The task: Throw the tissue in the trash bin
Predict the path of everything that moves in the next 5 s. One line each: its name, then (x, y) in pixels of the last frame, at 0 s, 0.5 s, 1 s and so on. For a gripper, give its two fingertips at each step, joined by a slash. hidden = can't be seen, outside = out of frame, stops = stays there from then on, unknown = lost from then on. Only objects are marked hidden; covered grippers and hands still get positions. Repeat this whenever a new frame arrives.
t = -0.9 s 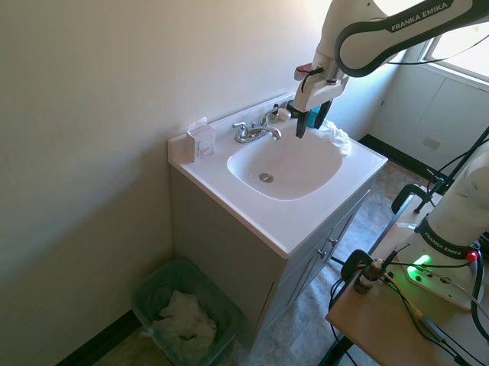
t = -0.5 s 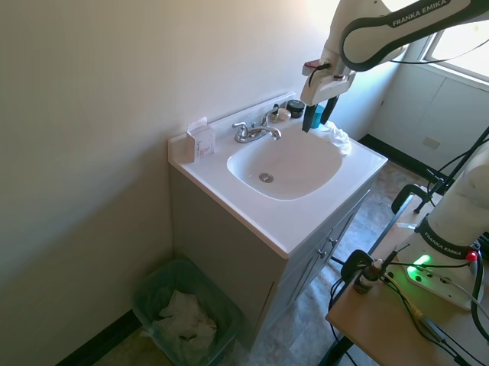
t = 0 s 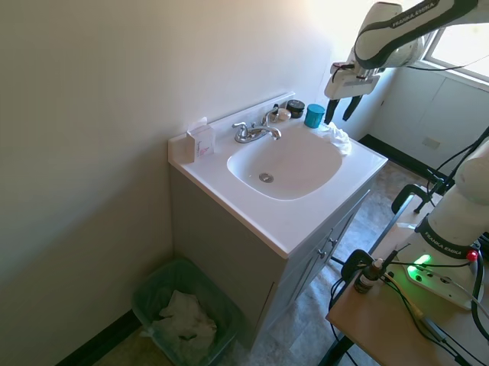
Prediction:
crumpled white tissue: (335, 137) (335, 137) (335, 137) (335, 137) (335, 129) (335, 121) (331, 113) (300, 115) (248, 154) (209, 200) (200, 235)
robot gripper: (327, 124)/(345, 120) (318, 121)/(338, 120) (318, 127)/(338, 125) (318, 133)/(338, 130) (321, 125)/(336, 123) (325, 117)/(334, 115) (324, 108)/(328, 106) (288, 109)/(294, 107) (233, 147)/(239, 144) (193, 196)/(199, 191) (185, 233)/(189, 228)

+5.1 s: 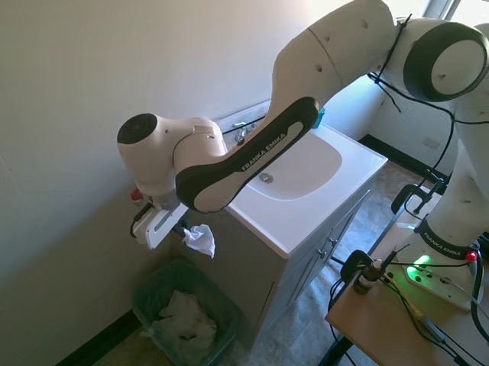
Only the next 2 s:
crumpled white tissue: (199, 239) (191, 250) (183, 256) (183, 278) (182, 299)
robot gripper: (184, 237)/(189, 233) (176, 247)/(181, 242) (171, 254)/(181, 242) (174, 222)/(191, 206) (177, 189)/(201, 170)

